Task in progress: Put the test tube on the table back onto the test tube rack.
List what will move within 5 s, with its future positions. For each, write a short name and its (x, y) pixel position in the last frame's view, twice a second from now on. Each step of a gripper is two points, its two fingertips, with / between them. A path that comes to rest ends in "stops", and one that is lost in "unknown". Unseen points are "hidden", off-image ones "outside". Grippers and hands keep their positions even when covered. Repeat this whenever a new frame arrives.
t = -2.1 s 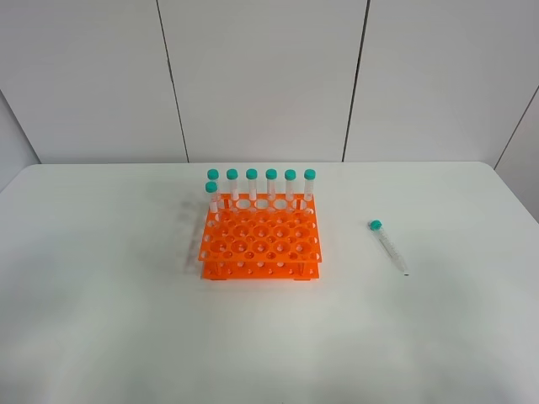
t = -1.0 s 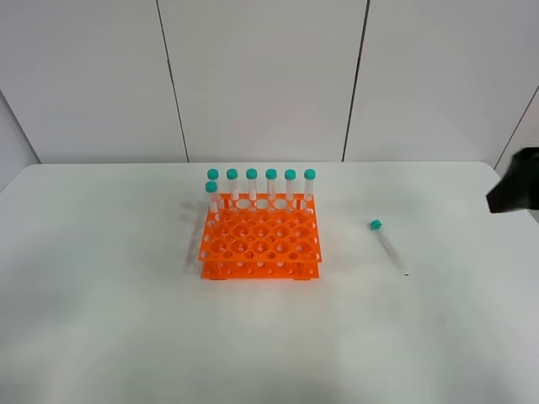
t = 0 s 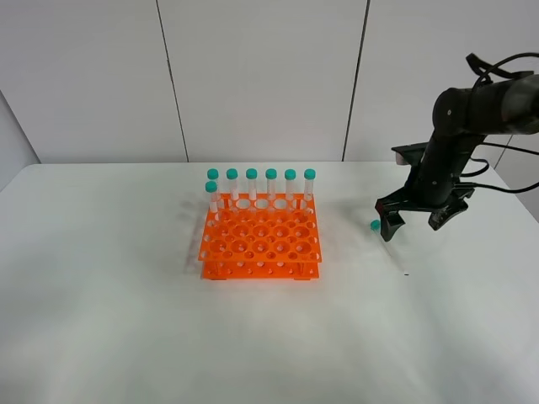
clear test tube with green cap: (388, 245) (388, 245) (388, 245) (388, 245) (388, 245) (388, 245) (389, 228) (390, 158) (311, 182) (288, 185) (285, 179)
right gripper: (387, 240)/(435, 228) (382, 246)/(427, 236) (384, 253)/(430, 244) (377, 248)/(423, 241) (383, 252)/(416, 247) (389, 257)/(410, 253) (394, 245)/(404, 243) (393, 180)/(400, 181) (320, 209)/(338, 214) (297, 212)/(316, 218) (293, 206)/(311, 212)

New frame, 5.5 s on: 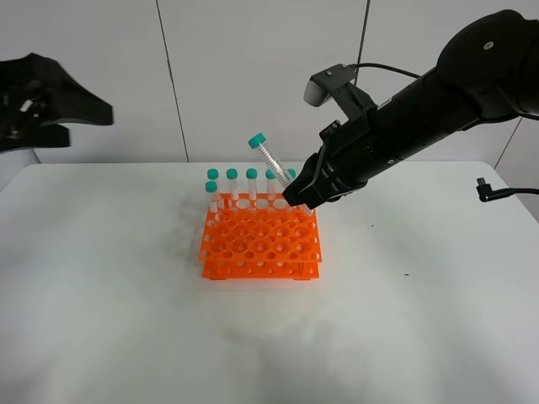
left gripper: (111, 116)/(68, 138) (226, 111)/(196, 141) (264, 113)/(237, 145) (274, 111)/(247, 144) (290, 121)/(261, 152) (282, 121)/(256, 148) (277, 125)/(258, 145) (271, 131)/(261, 141) stops
right gripper: (288, 200)/(306, 205) (286, 197)/(304, 202) (286, 200)/(305, 204) (286, 200)/(304, 204) (284, 199)/(302, 203) (284, 199)/(302, 203) (283, 197)/(302, 202) (278, 199)/(305, 202) (292, 198)/(342, 198) (364, 172)/(422, 169) (426, 174)/(491, 168)

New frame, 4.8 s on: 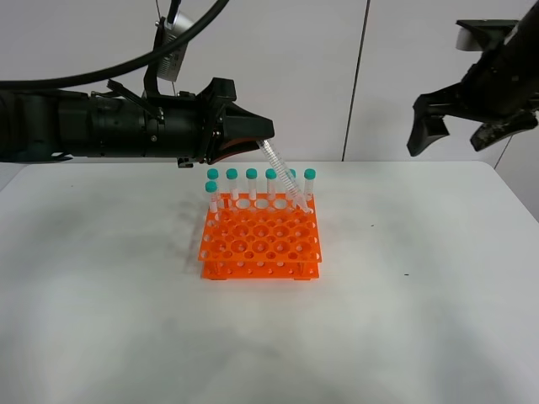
clear test tube with green cap: (282, 170) (282, 170) (282, 170) (282, 170) (282, 172) (282, 172) (273, 131) (231, 111) (220, 133) (227, 178) (234, 198)
left gripper: (273, 131)/(262, 141) (273, 131)/(262, 141) (273, 131)/(262, 141) (273, 132)/(262, 142) (273, 133)/(262, 143) (273, 132)/(262, 142) (265, 88)/(254, 99) (231, 72)/(220, 76) (228, 101)/(219, 95) (247, 156)/(235, 149) (256, 182)/(244, 174)
right gripper: (413, 154)/(476, 149) (455, 216)/(525, 208) (511, 343)/(537, 343) (536, 352)/(537, 353) outside outside outside outside outside outside outside

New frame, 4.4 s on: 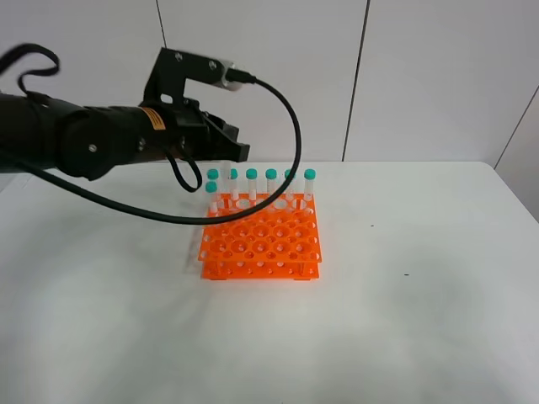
clear test tube with green cap: (226, 176) (233, 196) (233, 199) (231, 200) (232, 196) (232, 191) (234, 192) (234, 198) (234, 200) (236, 208) (238, 216)
left gripper: (246, 153)/(234, 146) (255, 179)/(243, 171) (253, 185)/(242, 175) (251, 184)/(240, 175) (251, 180)/(239, 171) (250, 174)/(238, 166) (251, 174)/(239, 166) (252, 182)/(241, 173) (253, 186)/(242, 177) (254, 194)/(242, 184) (255, 203)/(243, 192)

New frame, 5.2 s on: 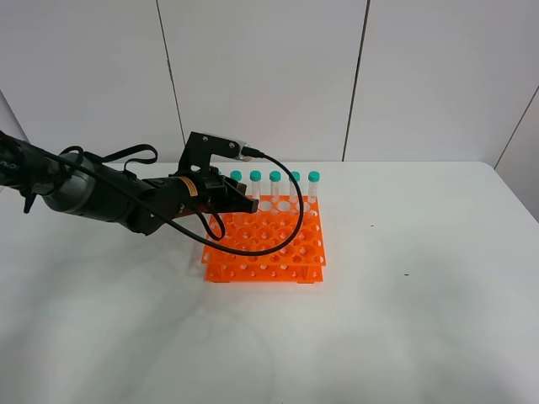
left gripper: (255, 206)/(243, 195) (256, 208)/(244, 197) (258, 208)/(251, 193) (257, 188)/(252, 172) (234, 157)/(228, 139) (179, 166)/(173, 140) (112, 194)/(110, 159) (45, 222)/(48, 178) outside outside outside

